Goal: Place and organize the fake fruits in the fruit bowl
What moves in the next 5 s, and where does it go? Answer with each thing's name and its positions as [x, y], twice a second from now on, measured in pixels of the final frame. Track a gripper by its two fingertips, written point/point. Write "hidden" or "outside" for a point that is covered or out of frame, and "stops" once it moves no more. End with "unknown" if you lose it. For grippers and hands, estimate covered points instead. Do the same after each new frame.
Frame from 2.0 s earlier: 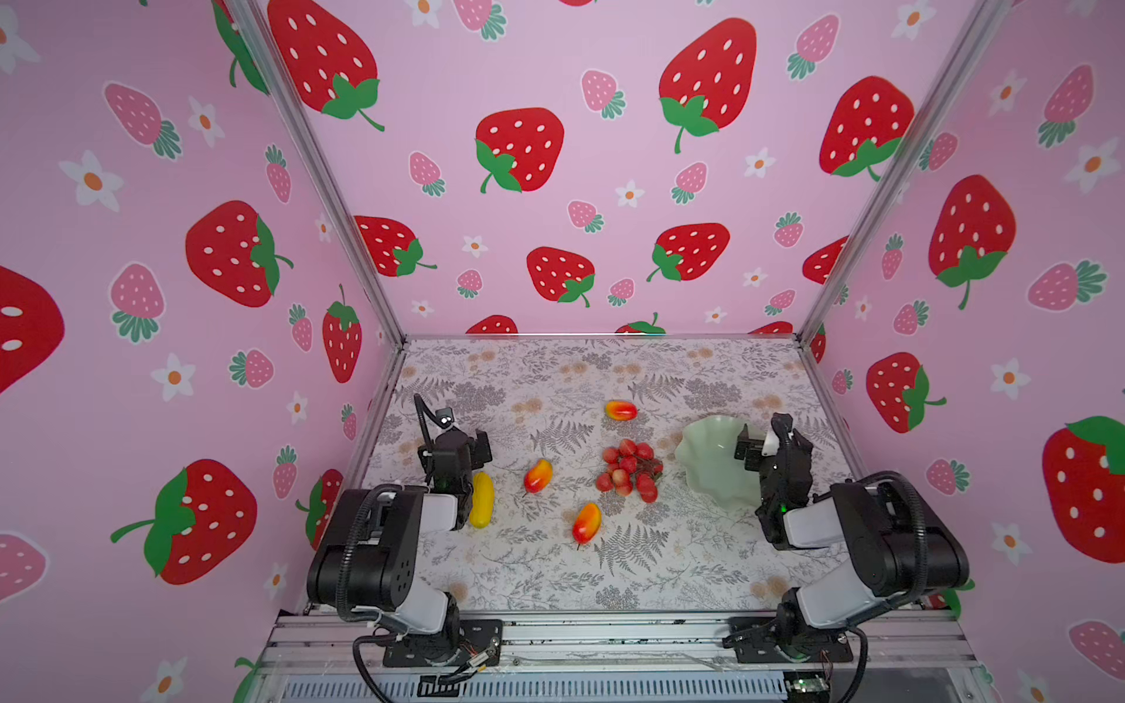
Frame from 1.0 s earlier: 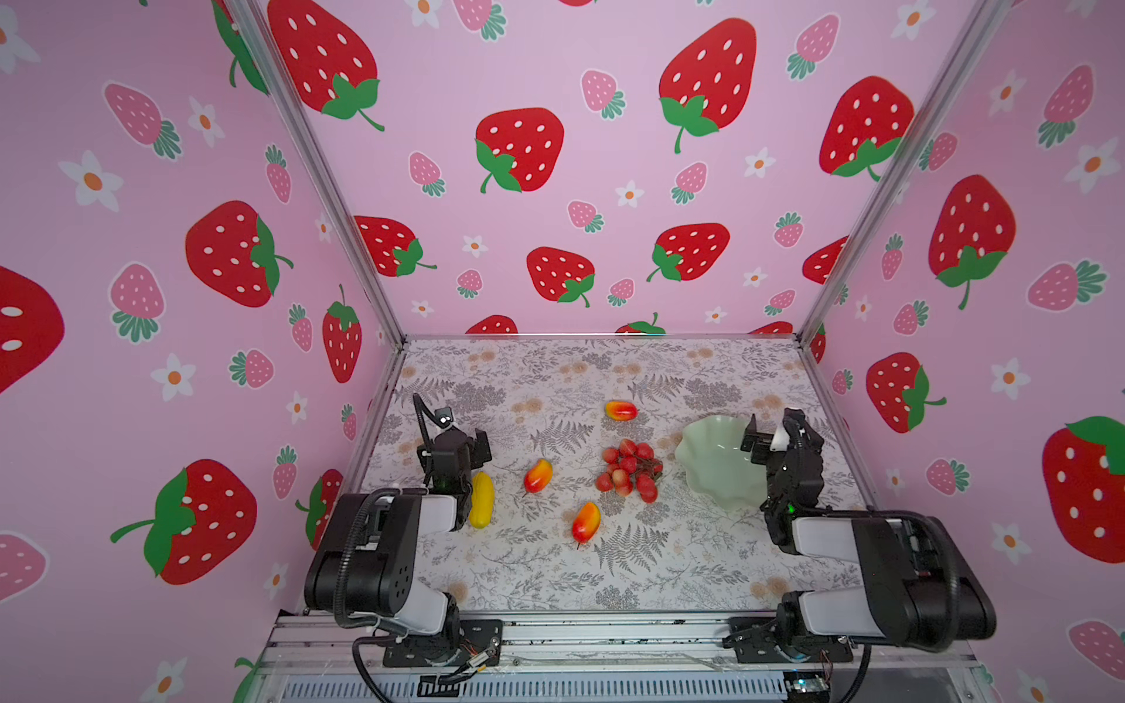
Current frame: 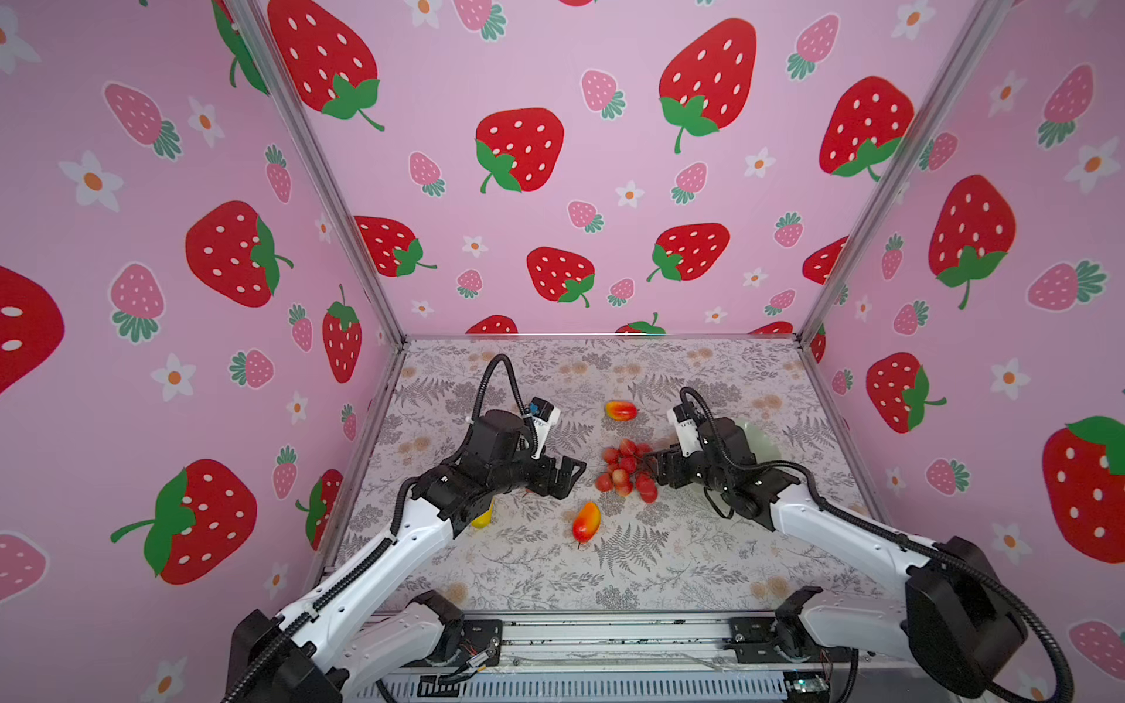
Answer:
bunch of red fruit: [629, 471] [629, 471] [631, 475] [656, 465] [715, 445] [733, 450] [726, 467] stops
left gripper: [566, 485]/[585, 464] [565, 488]/[584, 465] [563, 488]/[583, 465] [574, 488]/[594, 465] [602, 490]/[623, 468] [616, 490]/[637, 469] [616, 487]/[637, 466] [603, 482]/[623, 458] [576, 469]/[596, 446] [562, 462]/[582, 439] [562, 462]/[582, 439]
right gripper: [645, 457]/[664, 476] [645, 458]/[661, 476] [645, 452]/[658, 471] [669, 439]/[680, 457] [727, 424]/[735, 441] [748, 429]/[755, 445] [736, 436]/[746, 451] [701, 403]/[722, 415] [644, 394]/[665, 411] [610, 404]/[629, 422] [607, 412]/[625, 426]

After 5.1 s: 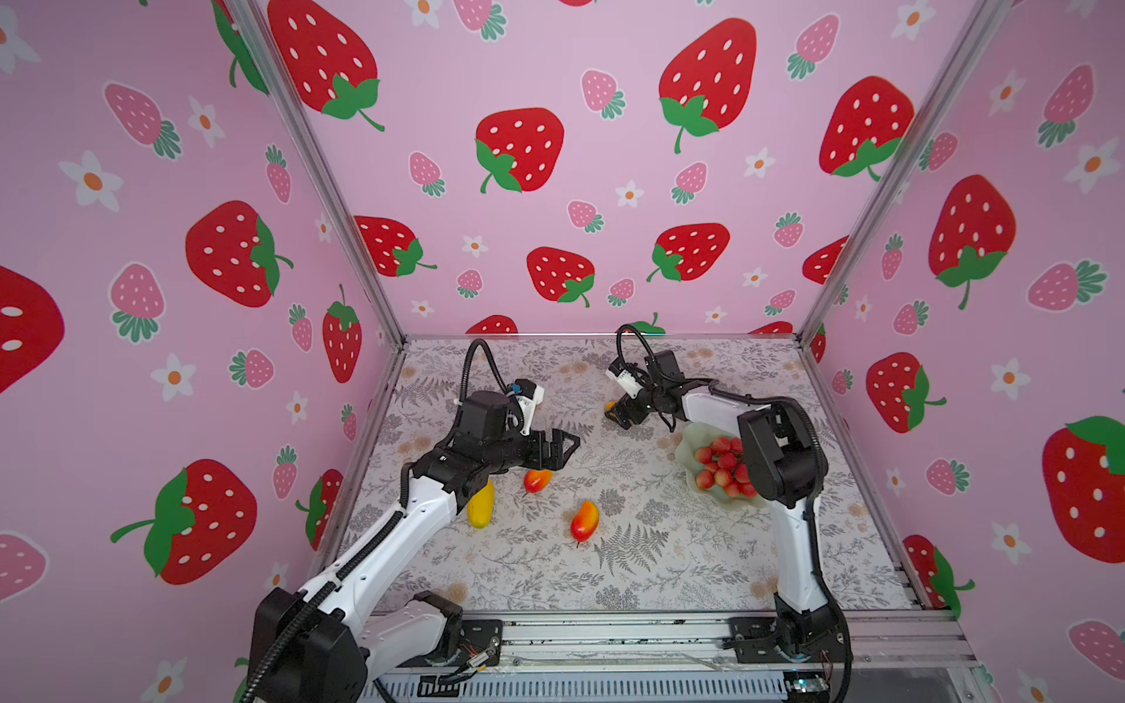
red-orange mango: [621, 409] [621, 409] [642, 414] [671, 427] [693, 447] stops
red-orange mango: [585, 522] [585, 522] [585, 522] [585, 522] [585, 522] [585, 522] hidden hidden [611, 502] [679, 463] [700, 466]
left gripper: [562, 462]/[582, 439] [562, 462]/[582, 439] [564, 469]/[584, 447] [578, 474]/[598, 453] [594, 481]/[616, 460] [590, 503]/[609, 484] [582, 525]/[602, 510] [576, 534]/[600, 523] [599, 523]/[623, 508] [666, 488]/[688, 471] [694, 491]/[713, 473]
right gripper: [606, 413]/[624, 427] [610, 413]/[628, 427] [631, 419]/[652, 437] [660, 431]/[678, 452] [680, 448]/[694, 471] [677, 444]/[693, 468] [674, 448]/[698, 477] [673, 472]/[698, 504] [691, 467]/[709, 501] [712, 458]/[724, 497] [720, 459]/[730, 500]

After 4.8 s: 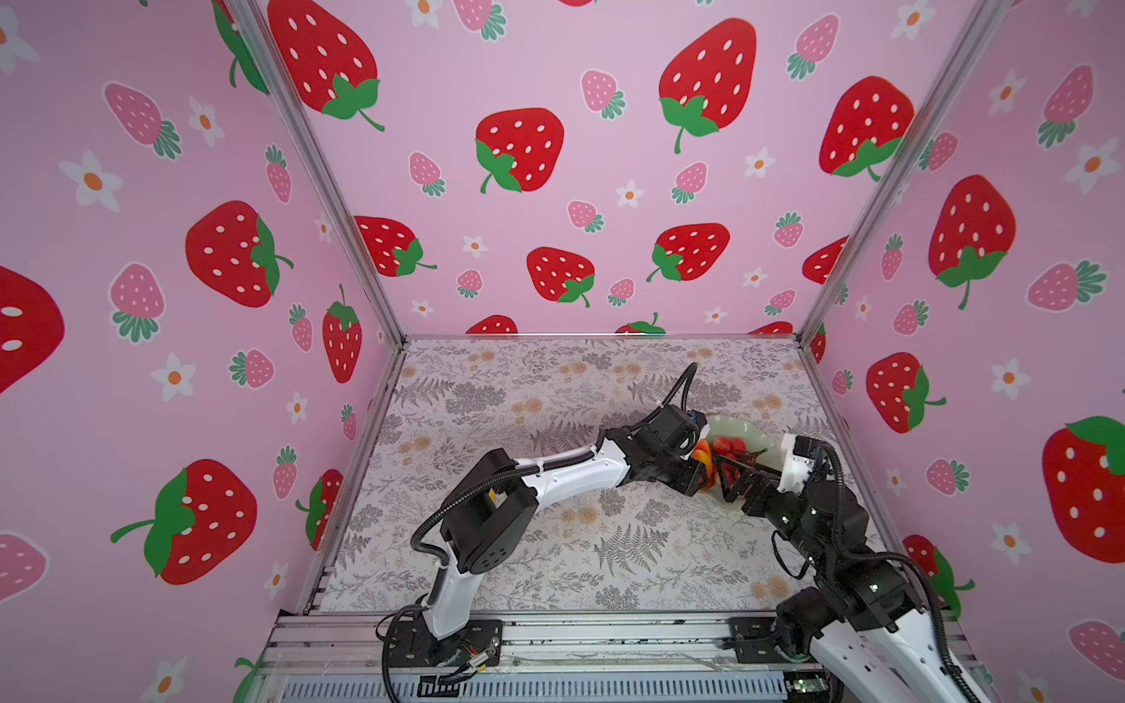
red-orange mango: hidden hidden hidden [538, 476] [538, 476] [538, 476] hidden [538, 476] hidden [672, 420] [707, 419]
left gripper: [687, 490]/[707, 473] [703, 492]/[723, 474] [712, 494]/[734, 475] [722, 504]/[745, 482] [605, 472]/[630, 466] [535, 477]/[563, 478] [528, 488]/[556, 490] [529, 487]/[556, 487] [541, 478]/[566, 480] [661, 445]/[680, 427] [693, 442]/[715, 427]
right gripper: [717, 459]/[728, 499] [723, 460]/[732, 502] [727, 462]/[736, 504] [725, 464]/[734, 504] [689, 461]/[704, 495] [664, 444]/[685, 479] [659, 443]/[681, 478] [664, 440]/[684, 475] [687, 434]/[703, 469] [715, 441]/[728, 478] [718, 443]/[731, 481]

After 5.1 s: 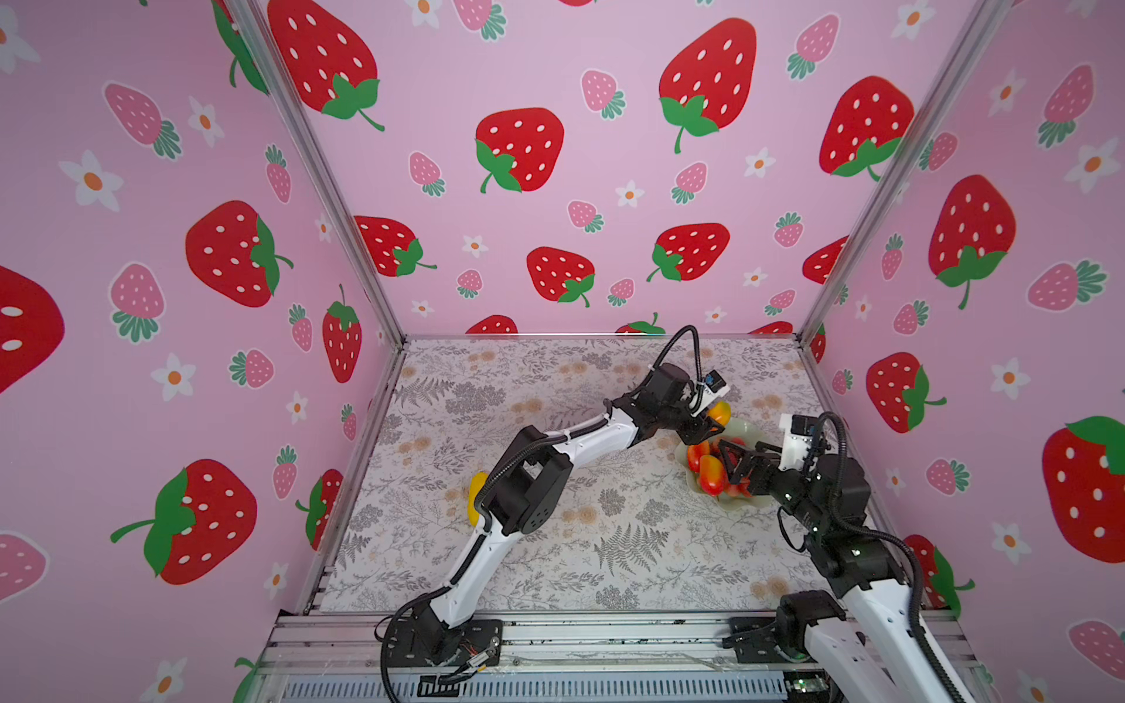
long yellow fruit: [480, 499] [480, 499] [480, 499] [480, 499] [480, 499] hidden hidden [689, 427] [733, 458] [762, 481] [760, 483]
left gripper: [700, 441]/[722, 427] [698, 446]/[722, 432] [694, 452]/[719, 436] [584, 465]/[609, 445] [478, 510]/[513, 501] [496, 505]/[526, 497] [530, 488]/[557, 483] [678, 455]/[697, 434] [717, 482]/[737, 459] [743, 500]/[763, 477] [740, 502]/[763, 478]
right gripper: [719, 443]/[731, 482] [719, 443]/[731, 482] [719, 443]/[731, 482] [693, 446]/[710, 483] [663, 448]/[686, 484] [679, 440]/[698, 477] [703, 433]/[719, 470] [747, 433]/[758, 468] [757, 451]/[780, 461] [763, 464]/[794, 457] [763, 464]/[793, 455]

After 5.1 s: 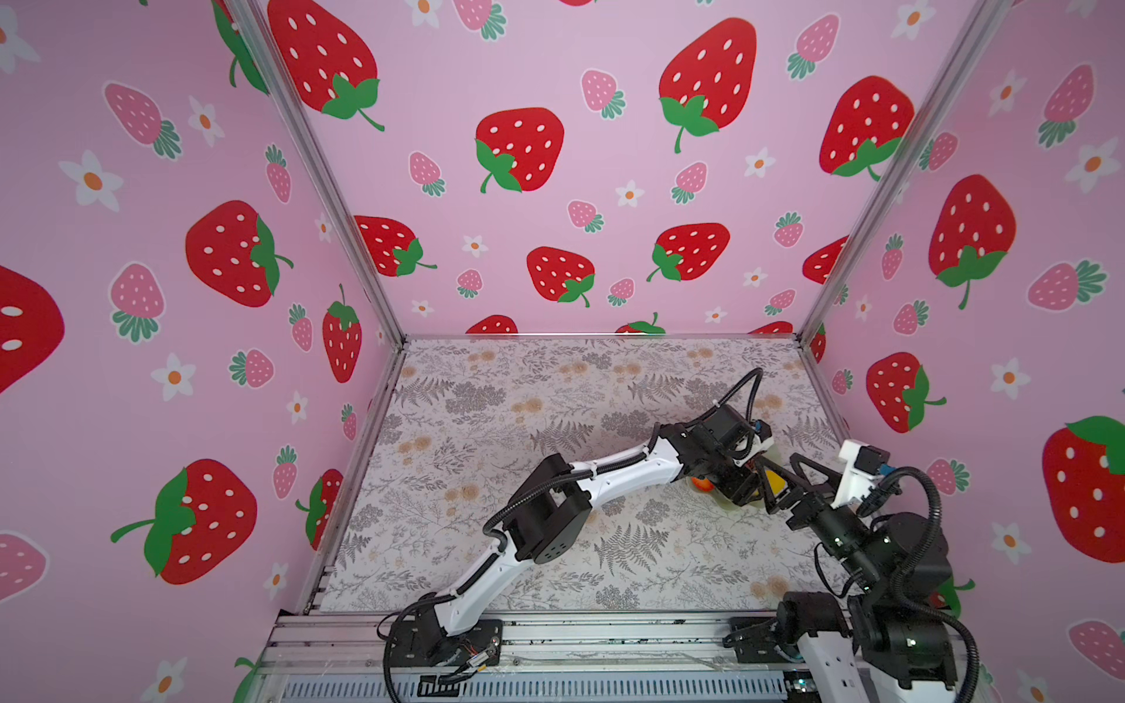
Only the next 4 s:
left gripper: [740, 503]/[763, 478] [638, 465]/[671, 445] [417, 464]/[475, 460] [403, 462]/[463, 451] [408, 446]/[473, 429] [422, 446]/[482, 434] stops
right gripper: [763, 464]/[793, 455] [749, 438]/[784, 437] [738, 411]/[773, 418] [738, 412]/[777, 420] [743, 408]/[786, 417] [758, 409]/[802, 419] [748, 422]/[792, 430] [736, 423]/[781, 428] [732, 418]/[778, 423]

